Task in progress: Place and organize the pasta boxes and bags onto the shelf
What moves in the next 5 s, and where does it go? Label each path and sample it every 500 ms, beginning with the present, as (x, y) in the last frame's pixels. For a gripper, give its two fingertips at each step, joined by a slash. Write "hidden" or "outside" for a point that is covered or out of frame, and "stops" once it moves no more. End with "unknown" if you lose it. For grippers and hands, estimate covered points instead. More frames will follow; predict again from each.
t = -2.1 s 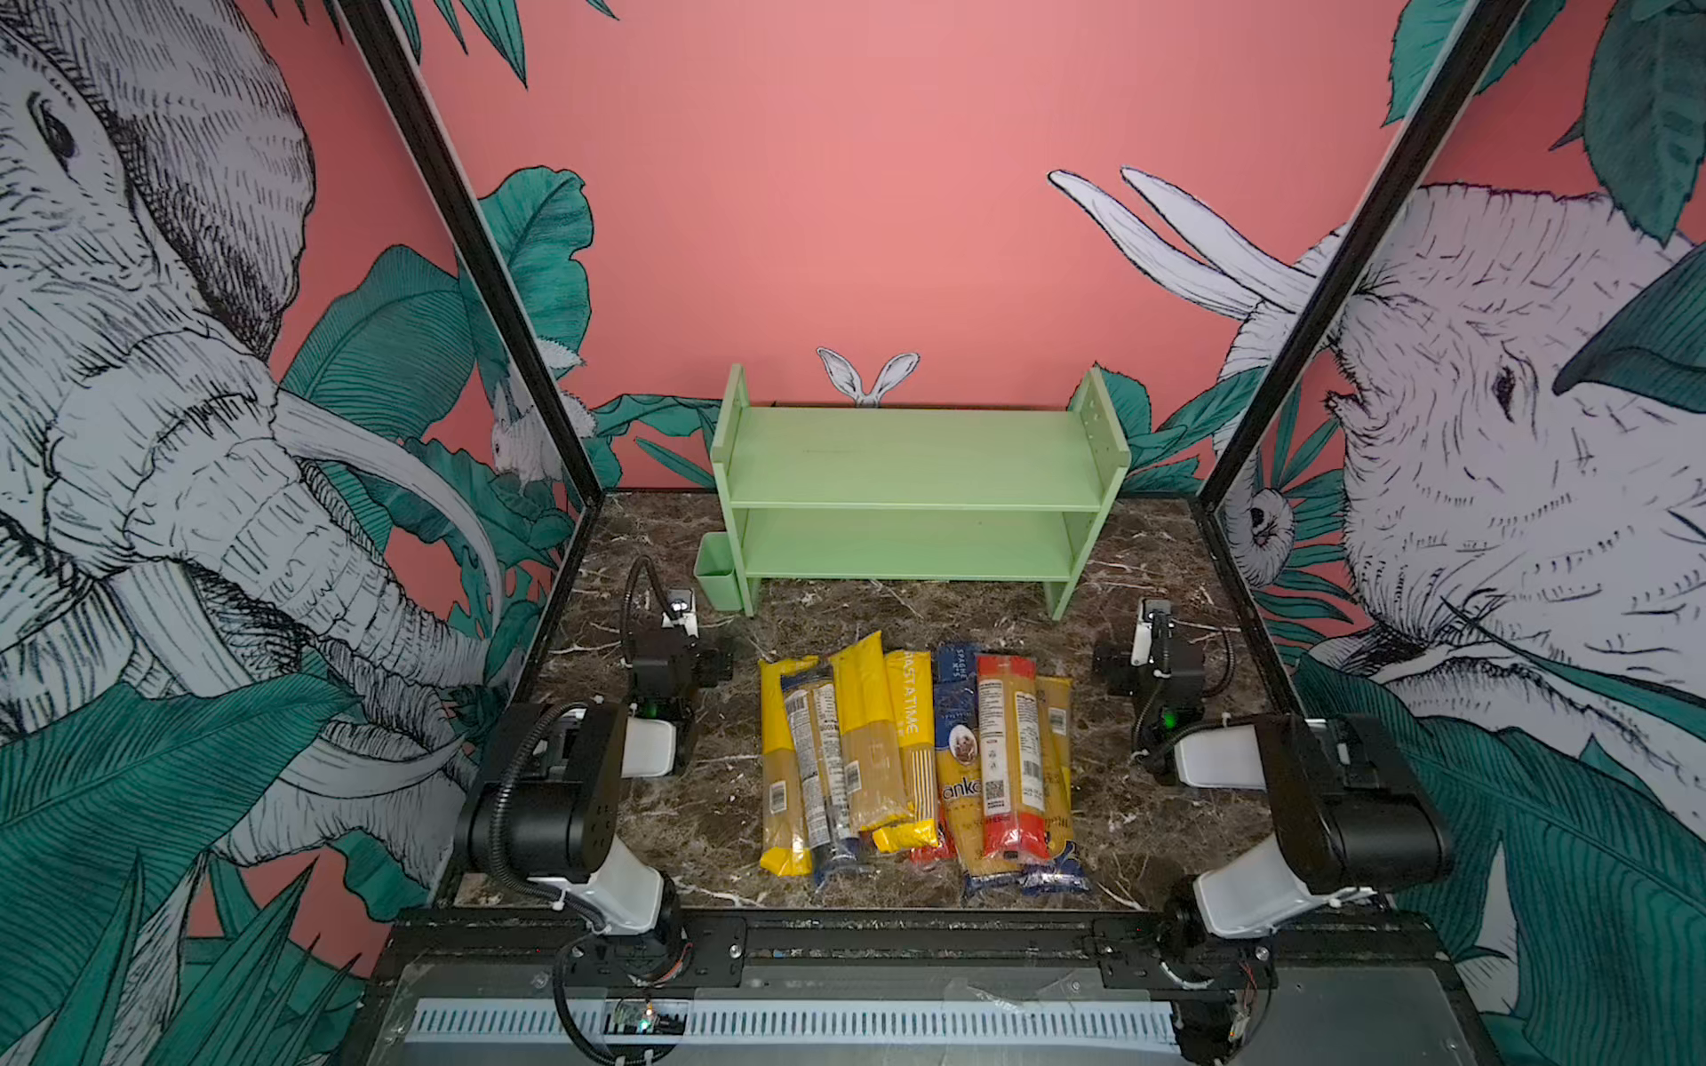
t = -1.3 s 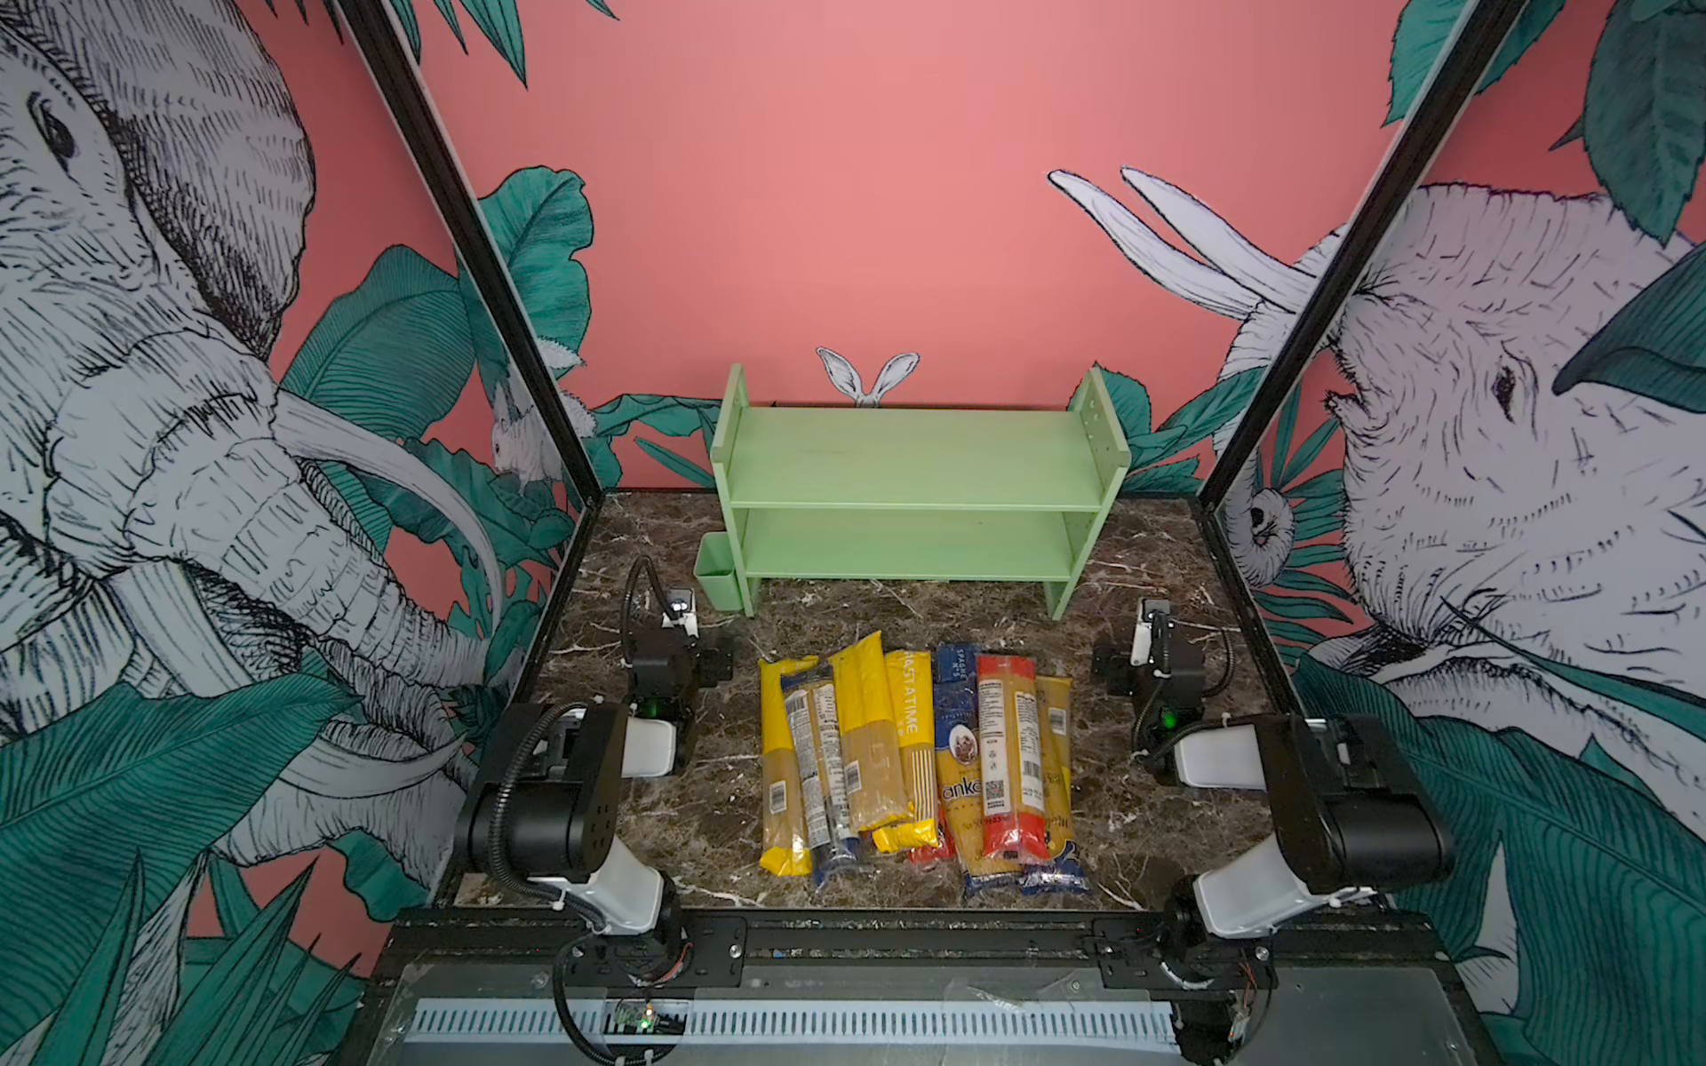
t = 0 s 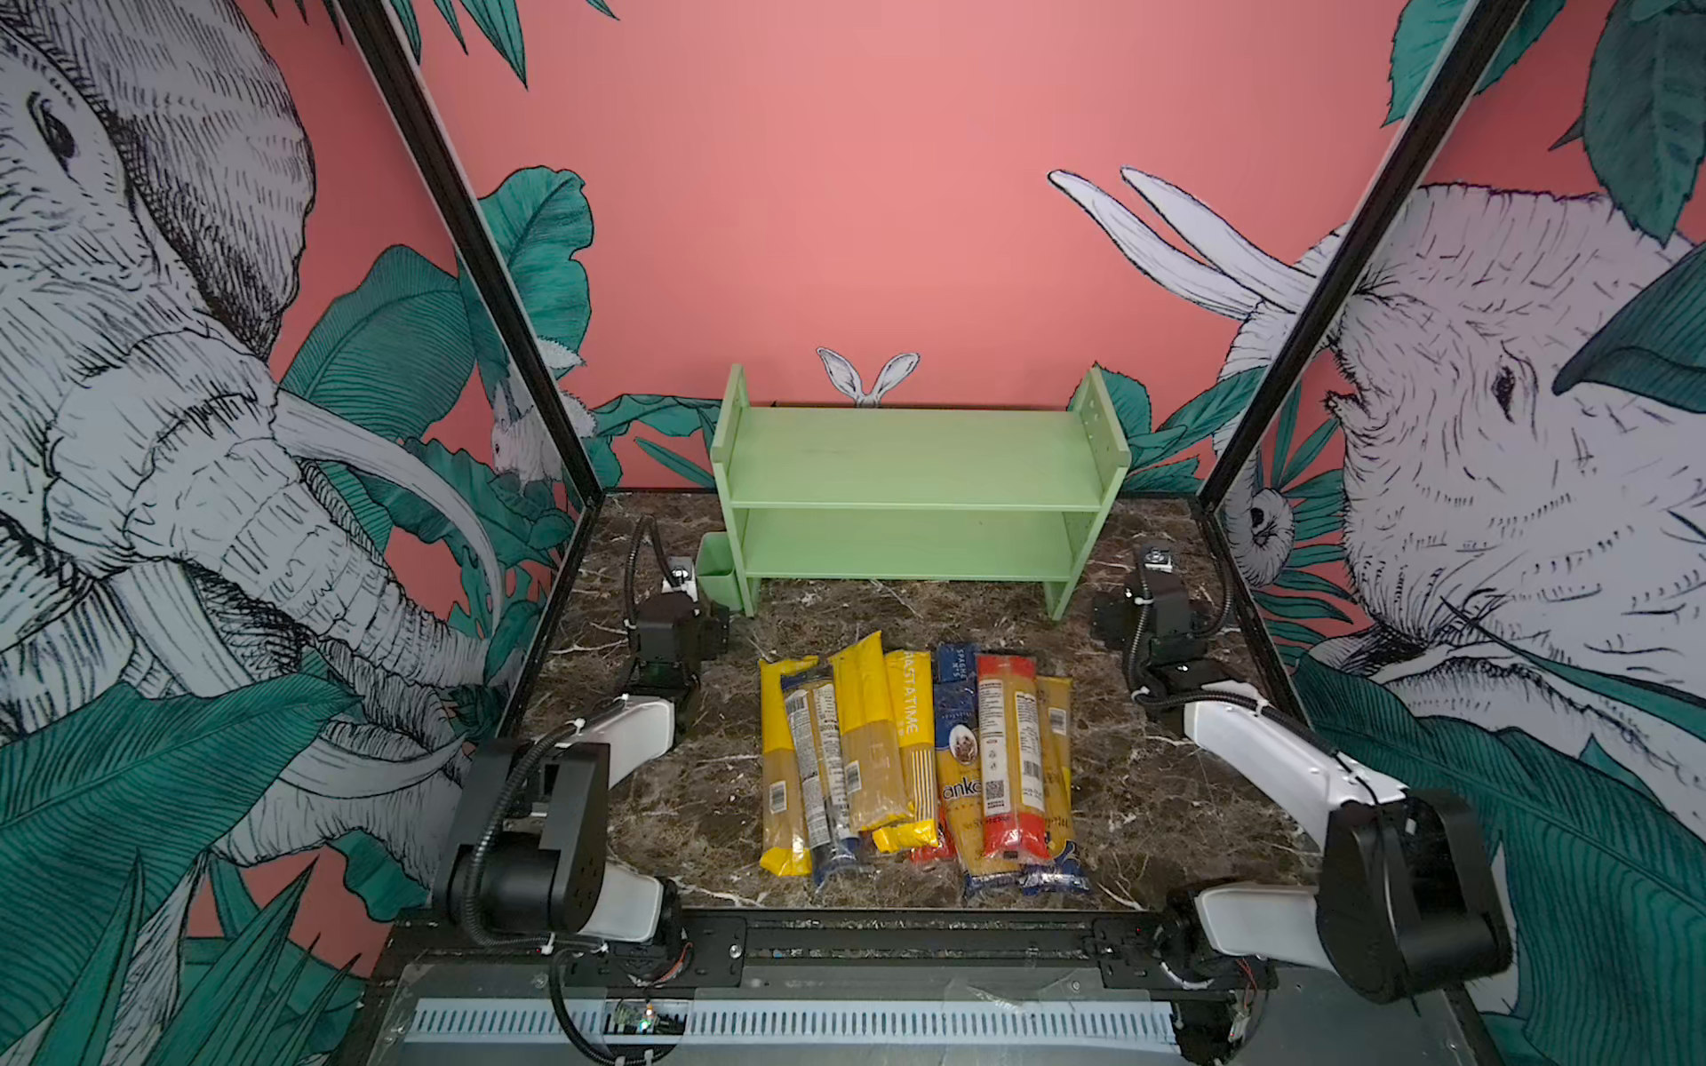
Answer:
red spaghetti bag: (1010, 757) (1010, 757) (1010, 757) (1010, 757) (1010, 757) (1014, 755) (1016, 753) (1009, 712) (1015, 604) (1018, 469) (1048, 445)
left gripper: (701, 624)/(730, 626) (734, 639)/(768, 644) (782, 705)/(817, 713) (795, 725)/(830, 736) (805, 725)/(840, 738) (809, 724)/(843, 737) (813, 719)/(844, 732) (812, 712)/(845, 726) (827, 691)/(860, 704) (845, 669)/(877, 682) (861, 666)/(890, 682)
right gripper: (1093, 610)/(1122, 608) (1073, 665)/(1106, 659) (986, 757)/(1032, 749) (981, 797)/(1040, 792) (984, 796)/(1042, 791) (990, 789)/(1043, 782) (996, 785)/(1049, 773) (1009, 763)/(1058, 746) (1023, 668)/(1068, 651) (1021, 533)/(1066, 520) (1029, 469)/(1077, 461)

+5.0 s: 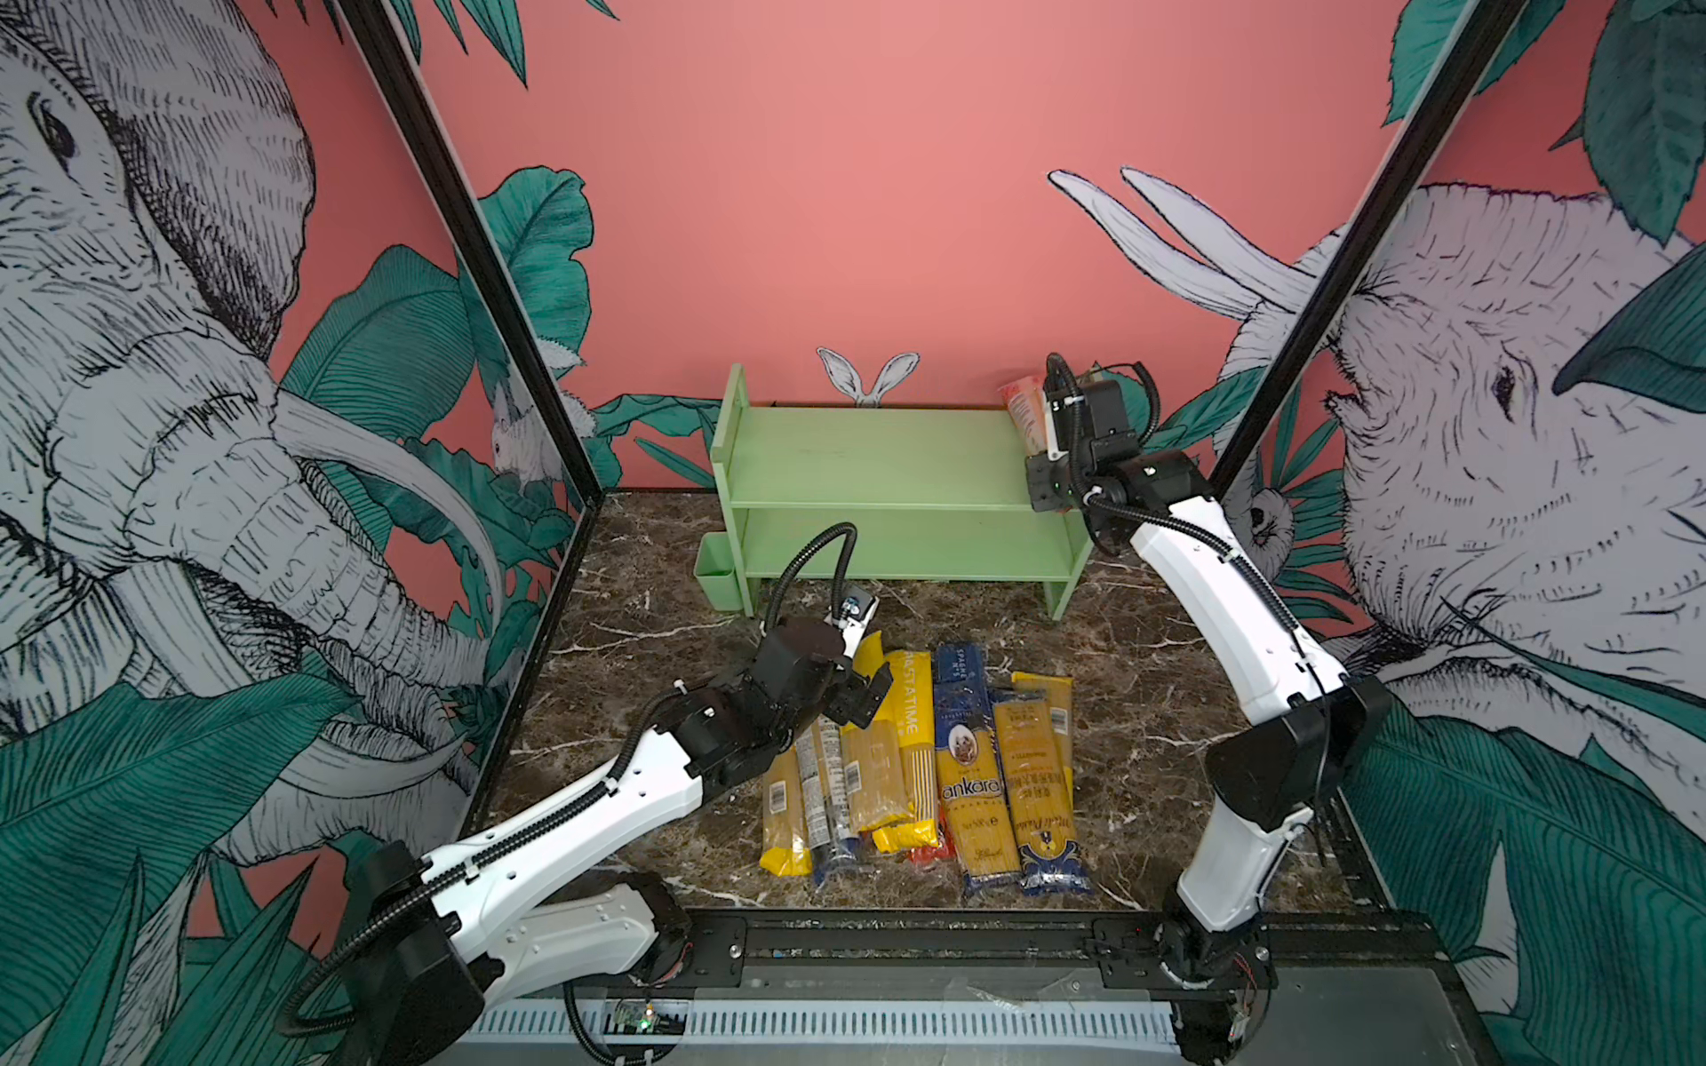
left gripper: (861, 666)/(890, 682) (866, 666)/(896, 682) (862, 665)/(893, 681) (857, 664)/(889, 680) (850, 691)/(881, 708) (871, 748)/(900, 767) (938, 813)/(960, 842) (925, 795)/(948, 823) (912, 779)/(936, 805) (900, 773)/(924, 796) (891, 772)/(918, 792)
right gripper: (1029, 469)/(1077, 461) (1040, 458)/(1090, 450) (1044, 446)/(1097, 439) (1048, 438)/(1103, 433) (1057, 542)/(1106, 539) (1076, 712)/(1121, 709) (1098, 794)/(1144, 786) (1051, 799)/(1102, 791) (1012, 801)/(1068, 793) stops

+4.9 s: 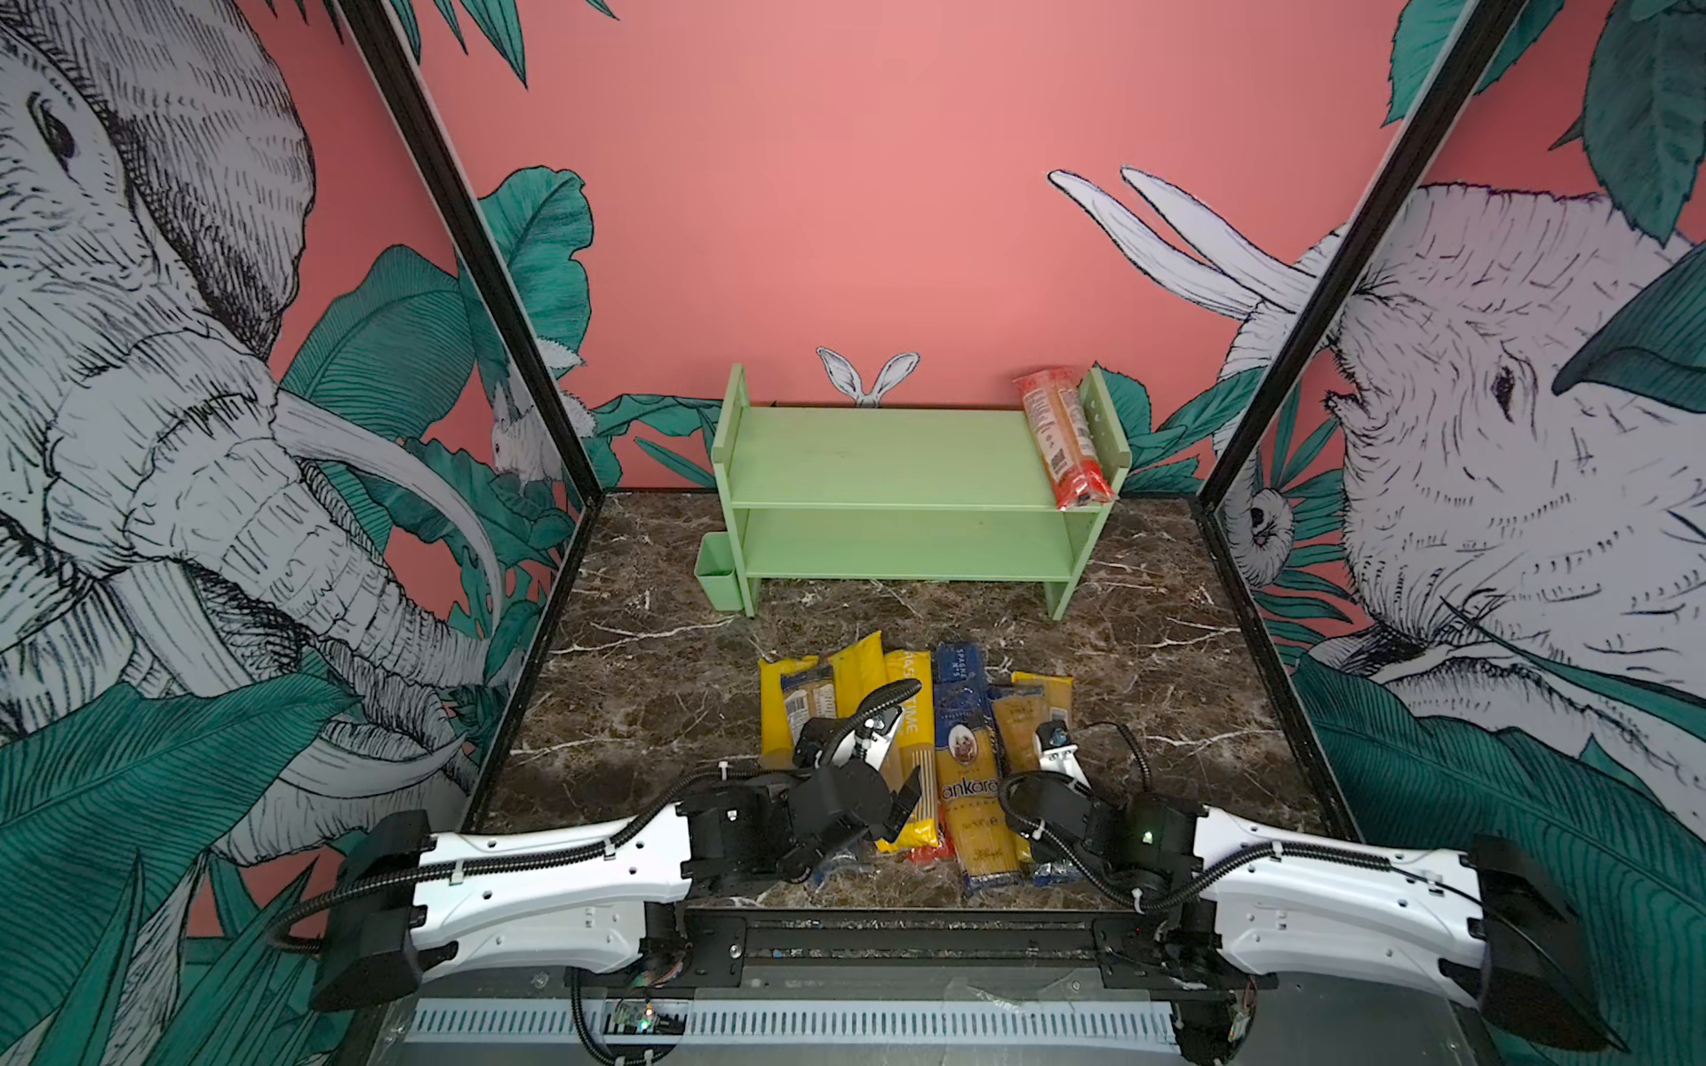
orange spaghetti bag with blue ends: (1037, 784) (1028, 757) (1005, 656) (984, 526) (980, 431) (999, 426) (1011, 426) stops
left gripper: (896, 773)/(922, 794) (871, 766)/(900, 785) (848, 753)/(879, 770) (832, 731)/(864, 747) (848, 682)/(879, 698) (904, 592)/(933, 608) (919, 581)/(949, 597) (918, 583)/(947, 599) (900, 588)/(929, 604) (830, 642)/(863, 656) (815, 685)/(850, 699)
right gripper: (1008, 797)/(1064, 786) (1010, 781)/(1061, 766) (1001, 699)/(1050, 683) (983, 571)/(1031, 556) (964, 453)/(1011, 443) (983, 442)/(1028, 434) (992, 440)/(1038, 434) (988, 429)/(1042, 424) (986, 414)/(1040, 408) (961, 517)/(1010, 507) (973, 680)/(1022, 667)

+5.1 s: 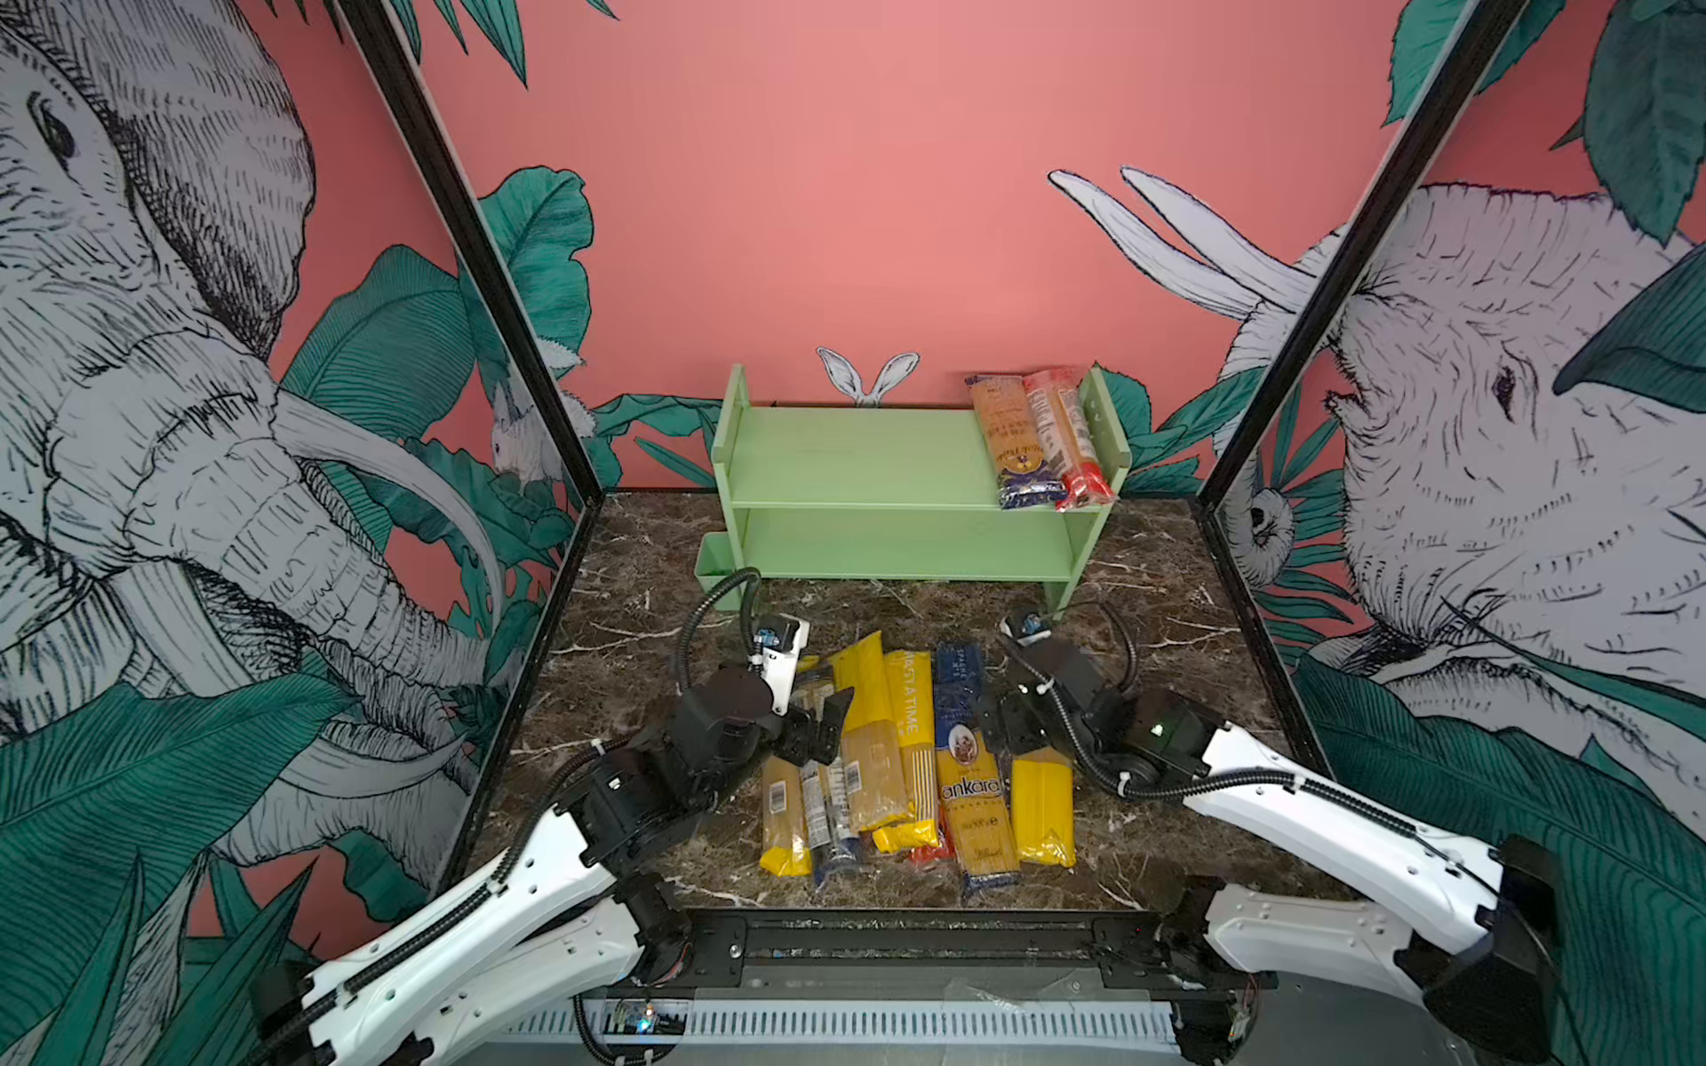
blue and orange Ankara spaghetti bag: (970, 765) (971, 764) (975, 762) (978, 760) (976, 703) (974, 646) (968, 556) (959, 444) (962, 418) (965, 416) (960, 440)
left gripper: (816, 693)/(850, 706) (828, 709)/(863, 720) (826, 710)/(861, 721) (824, 712)/(858, 722) (811, 707)/(846, 718) (799, 703)/(834, 713) (805, 688)/(840, 699) (823, 665)/(857, 678) stops
right gripper: (978, 714)/(1026, 701) (959, 776)/(1010, 763) (957, 780)/(1009, 768) (954, 784)/(1008, 773) (958, 736)/(1009, 722) (961, 688)/(1010, 671) (952, 592)/(1000, 577) (934, 463)/(982, 454) (938, 429)/(986, 424) (941, 426)/(989, 421) (936, 413)/(992, 410)

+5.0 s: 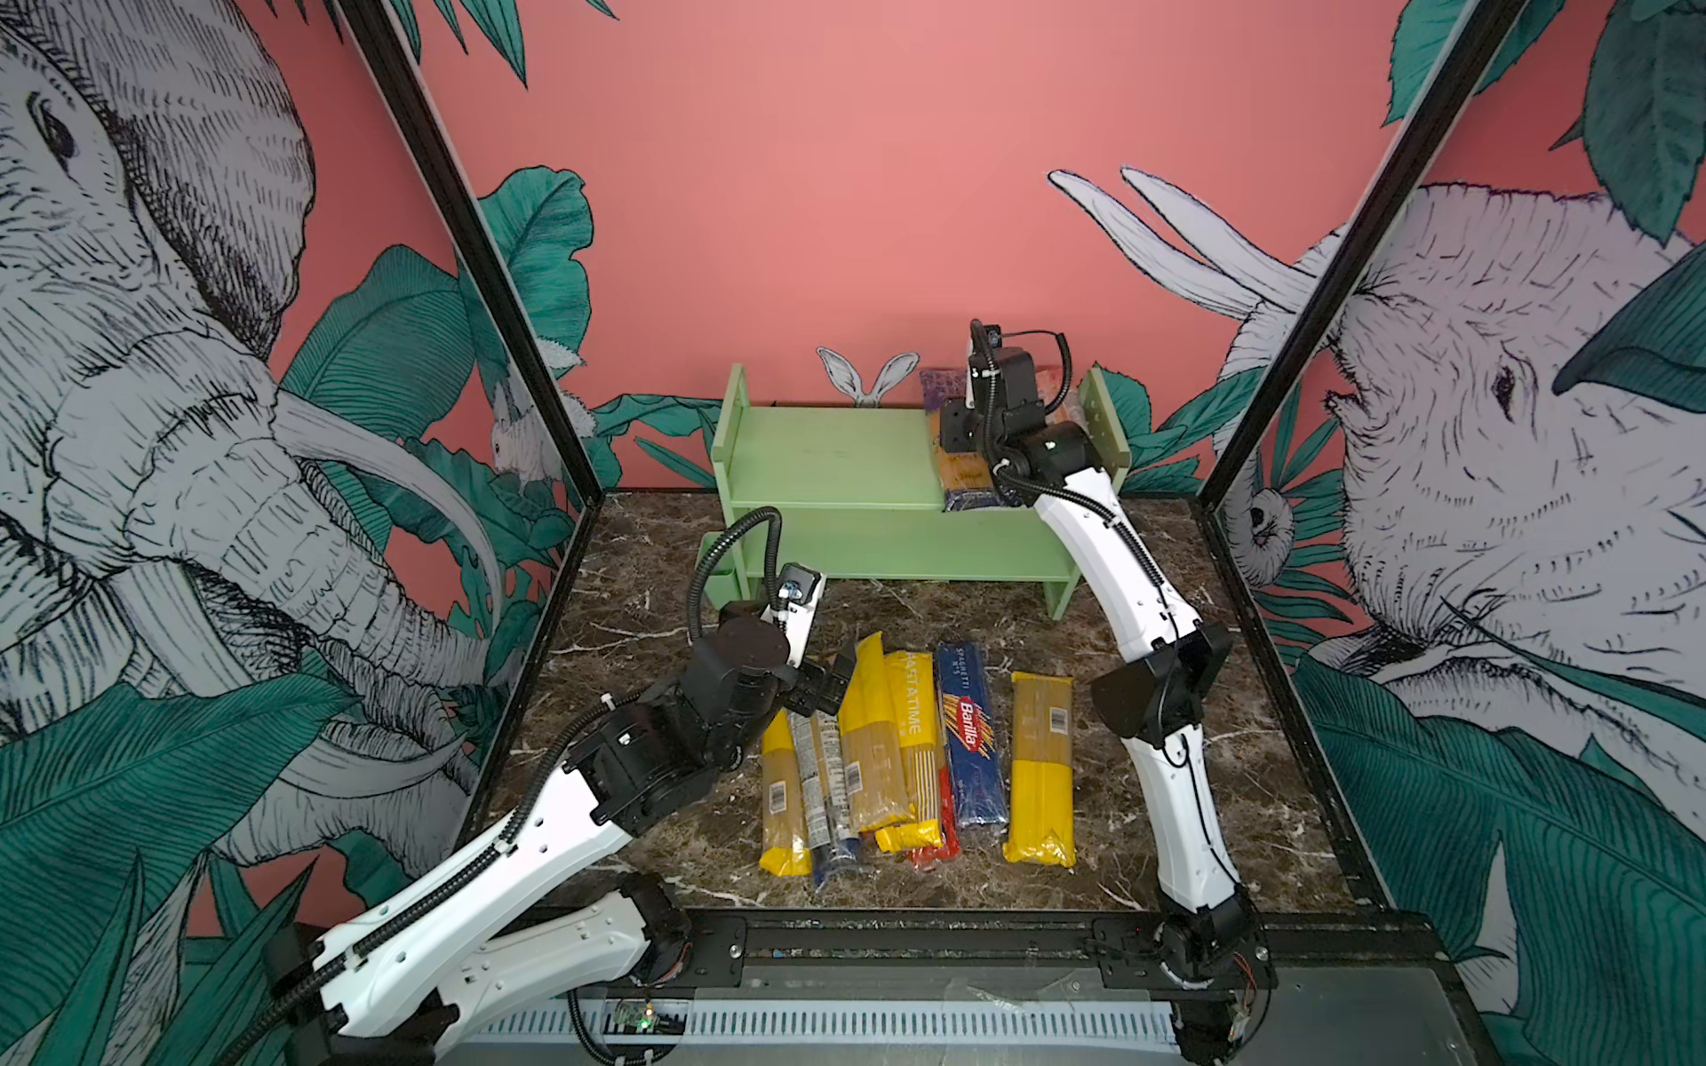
yellow and clear spaghetti bag: (869, 733) (869, 733) (869, 733) (869, 733) (869, 733) (869, 733) (870, 733) (873, 733) (871, 736) (861, 730) (848, 661)
left gripper: (818, 653)/(853, 666) (800, 664)/(835, 674) (789, 692)/(824, 701) (825, 714)/(860, 724) (845, 725)/(882, 733) (842, 746)/(882, 752) (850, 742)/(894, 747) (857, 741)/(904, 744) (849, 744)/(895, 747) (834, 738)/(879, 743) (819, 683)/(862, 688)
right gripper: (936, 413)/(992, 410) (945, 418)/(996, 415) (954, 507)/(1004, 502) (1011, 660)/(1058, 655) (1026, 706)/(1072, 704) stops

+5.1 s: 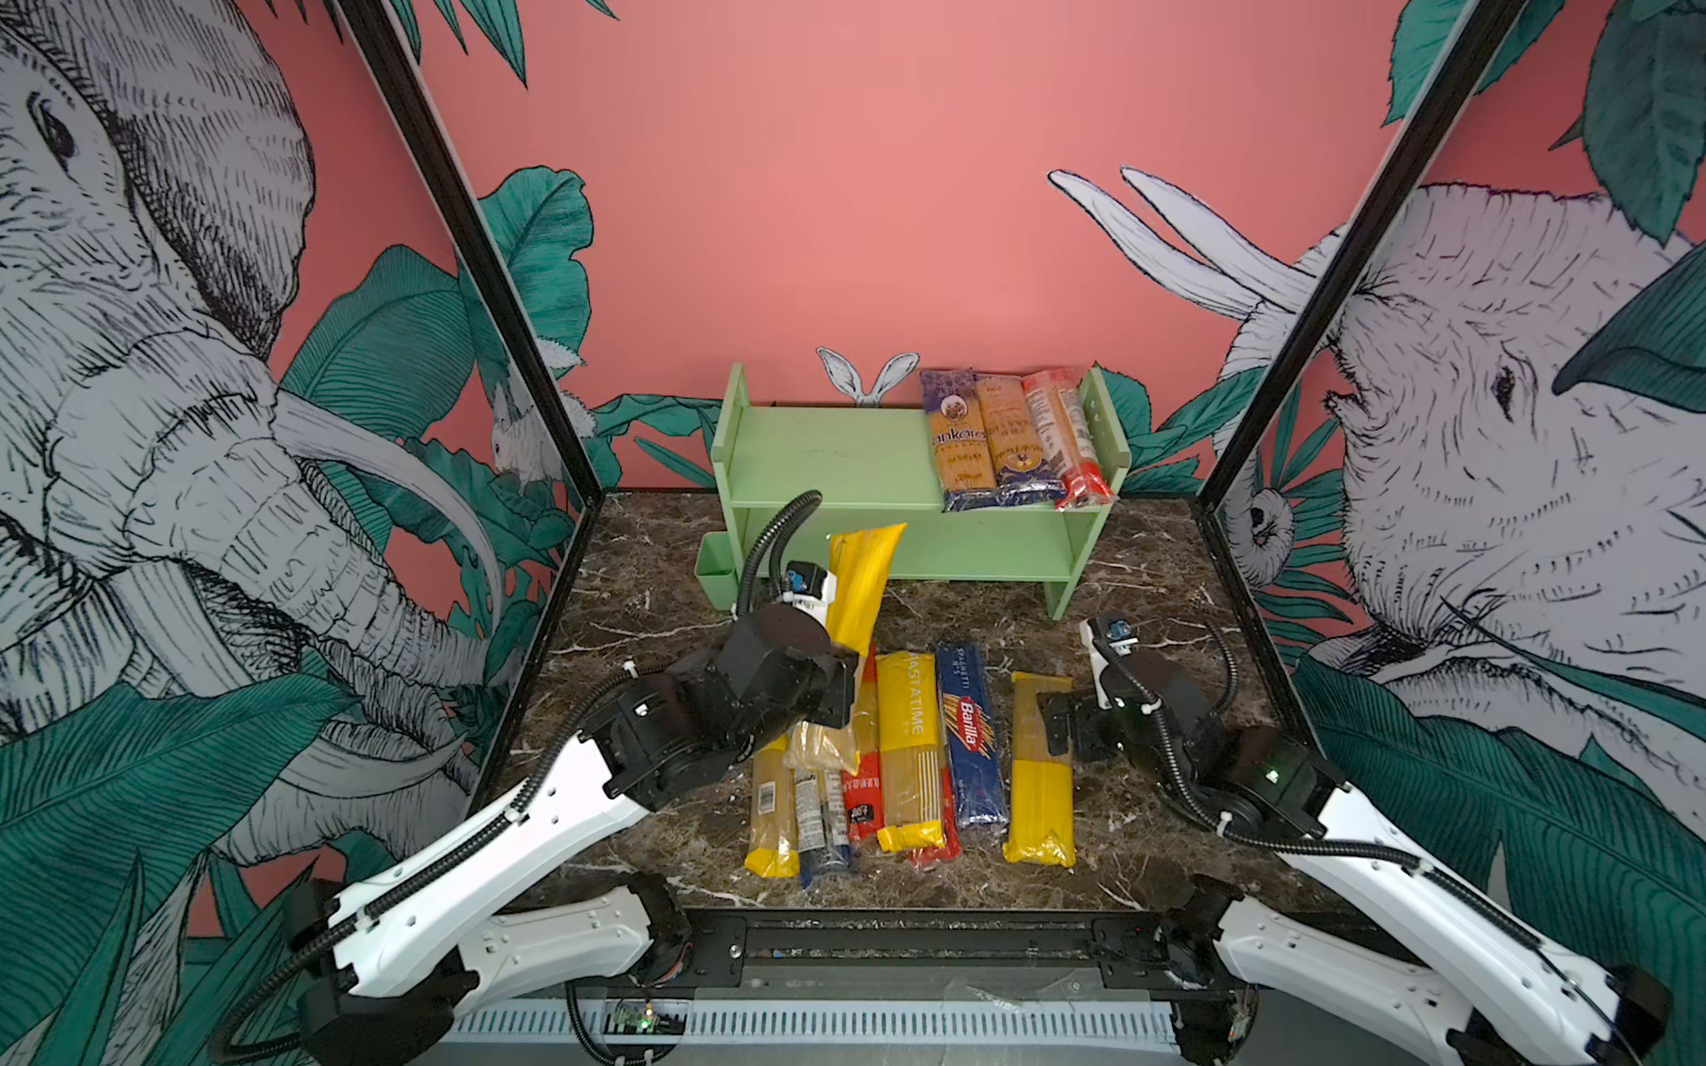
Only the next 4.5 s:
yellow and clear spaghetti bag: (845, 648) (873, 500) (903, 428) (905, 416) (896, 410) (895, 432) stops
left gripper: (816, 672)/(858, 677) (852, 519)/(895, 524) (885, 437)/(928, 442) (888, 427)/(931, 431) (877, 421)/(920, 424) (873, 418)/(925, 421) (864, 424)/(923, 426) (832, 489)/(886, 492) (783, 589)/(831, 593) (744, 669)/(786, 674)
right gripper: (1037, 706)/(1082, 704) (1044, 690)/(1090, 687) (1049, 669)/(1094, 667) (1051, 657)/(1096, 654) (1053, 653)/(1098, 650) (1060, 658)/(1106, 655) (1067, 661)/(1112, 658) (1058, 676)/(1104, 672) (1039, 700)/(1086, 696) (1024, 720)/(1072, 714)

